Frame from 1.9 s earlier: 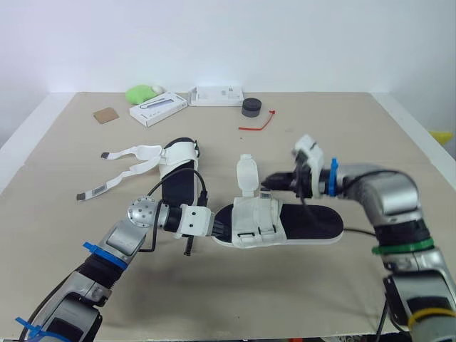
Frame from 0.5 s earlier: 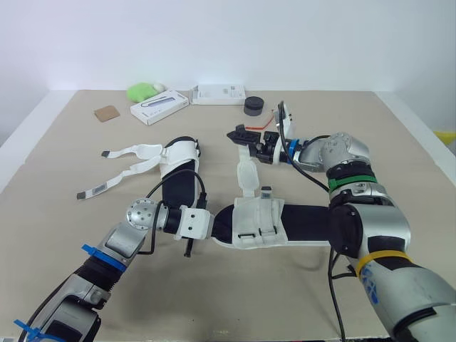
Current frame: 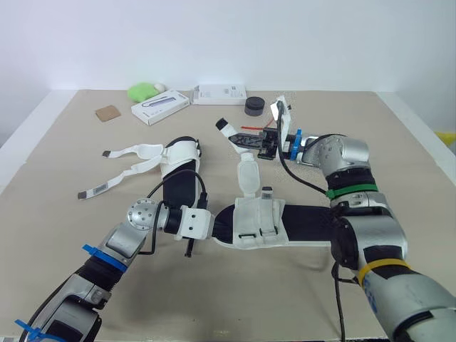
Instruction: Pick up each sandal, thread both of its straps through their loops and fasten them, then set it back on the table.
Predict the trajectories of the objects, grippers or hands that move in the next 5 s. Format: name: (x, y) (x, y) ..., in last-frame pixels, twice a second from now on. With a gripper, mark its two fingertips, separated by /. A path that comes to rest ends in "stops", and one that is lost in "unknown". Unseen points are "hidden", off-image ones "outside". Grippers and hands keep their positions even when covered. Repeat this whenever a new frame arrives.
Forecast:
right gripper: (229, 138)/(230, 138) (233, 143)/(234, 142) (234, 234)/(237, 237) (242, 220)/(251, 244) (252, 240)/(259, 270) (245, 260)/(245, 277) (231, 264)/(228, 269) (227, 263)/(226, 265) (226, 257)/(225, 260) (223, 252)/(222, 254) (221, 247)/(219, 249)

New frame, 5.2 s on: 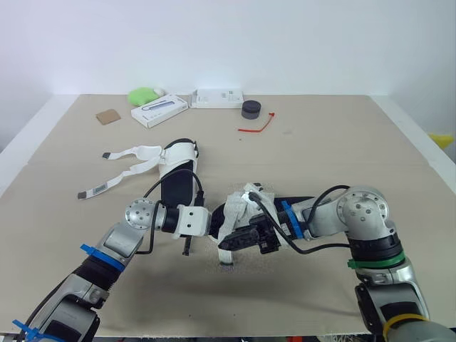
right gripper: (219, 244)/(218, 247) (227, 218)/(226, 220) (236, 203)/(235, 205) (241, 205)/(239, 207) (238, 208)/(237, 210) (238, 214)/(237, 216) stops

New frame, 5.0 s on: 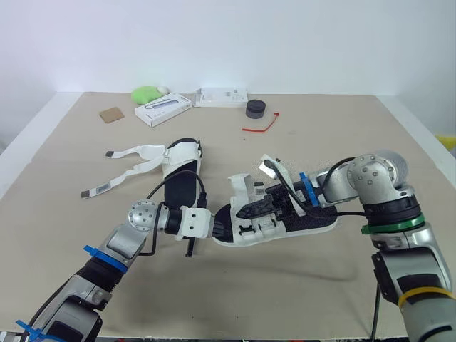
right gripper: (237, 214)/(236, 216) (236, 215)/(234, 217) (237, 217)/(236, 219) (239, 212)/(238, 214) (235, 216)/(233, 219) (234, 222)/(233, 225) (235, 224)/(234, 227) (238, 222)/(237, 224) (241, 220)/(239, 222) stops

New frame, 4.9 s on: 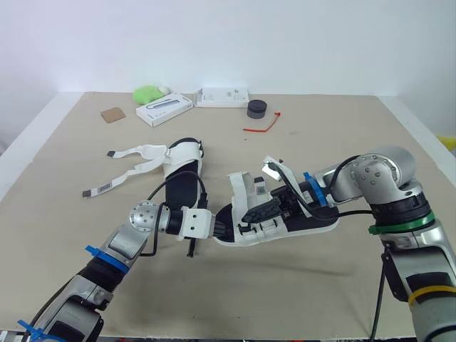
right gripper: (242, 218)/(241, 220) (242, 214)/(241, 217) (245, 220)/(243, 223) (245, 223)/(244, 225) (247, 222)/(245, 225) (249, 221)/(247, 223) (248, 226)/(247, 228) (242, 229)/(240, 231) (236, 217)/(234, 219) (240, 215)/(239, 217) (245, 219)/(242, 226)

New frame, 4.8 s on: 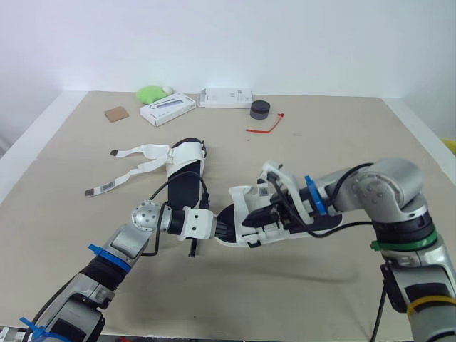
right gripper: (243, 222)/(242, 224) (249, 215)/(244, 230) (256, 216)/(248, 242) (263, 241)/(257, 268) (258, 239)/(250, 267) (254, 238)/(244, 266) (251, 243)/(246, 256) (256, 259)/(254, 263) (260, 274)/(258, 278) (262, 262)/(265, 287) (266, 255)/(263, 273)

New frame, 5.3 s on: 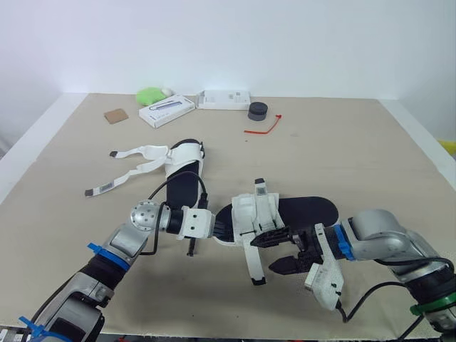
right gripper: (269, 267)/(250, 244) (256, 261)/(241, 244) (249, 256)/(243, 252) (249, 256)/(246, 254) (239, 217)/(237, 217) (242, 202)/(241, 204) (242, 202)/(241, 203) (242, 196)/(239, 202) (237, 163)/(228, 190) (233, 186)/(230, 194) (250, 191)/(247, 201)

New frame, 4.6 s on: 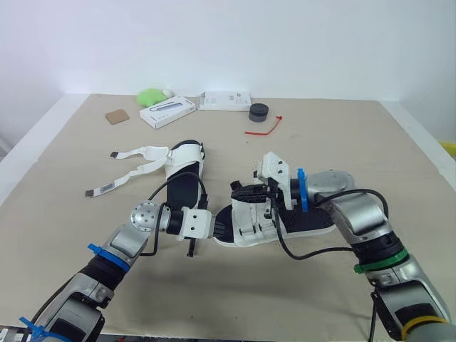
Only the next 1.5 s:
left gripper: (229, 229)/(227, 234) (222, 220)/(223, 239) (216, 212)/(218, 244) (212, 207)/(215, 247)
right gripper: (232, 194)/(231, 196) (254, 190)/(252, 202) (276, 186)/(272, 208) (289, 183)/(285, 212)

